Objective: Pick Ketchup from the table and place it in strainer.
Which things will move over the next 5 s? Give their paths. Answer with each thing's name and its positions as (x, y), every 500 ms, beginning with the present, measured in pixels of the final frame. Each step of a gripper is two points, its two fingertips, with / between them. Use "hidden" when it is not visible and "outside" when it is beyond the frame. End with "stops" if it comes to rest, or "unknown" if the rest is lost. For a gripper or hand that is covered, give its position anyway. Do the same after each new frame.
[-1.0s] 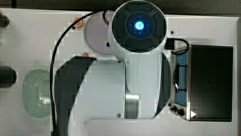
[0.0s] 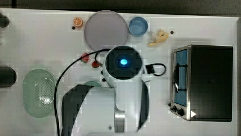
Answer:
red ketchup bottle: hidden hidden hidden (113, 81) (112, 81) (113, 82) (111, 81) (89, 84) (59, 91) (45, 89) (45, 92)
robot gripper: (105, 71)/(130, 69) (104, 81)/(125, 74) (105, 81)/(124, 75) (106, 83)/(123, 78) (107, 83)/(118, 80) (107, 84)/(118, 81) (104, 84)/(118, 80) (82, 89)/(96, 84) (52, 94)/(66, 91) (38, 94)/(51, 90) (37, 95)/(51, 91)

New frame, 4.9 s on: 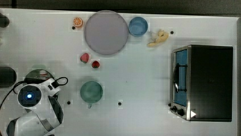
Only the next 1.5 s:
robot gripper: (39, 95)/(51, 91) (33, 94)/(52, 89) (47, 79)/(72, 74) (123, 48)/(152, 51)

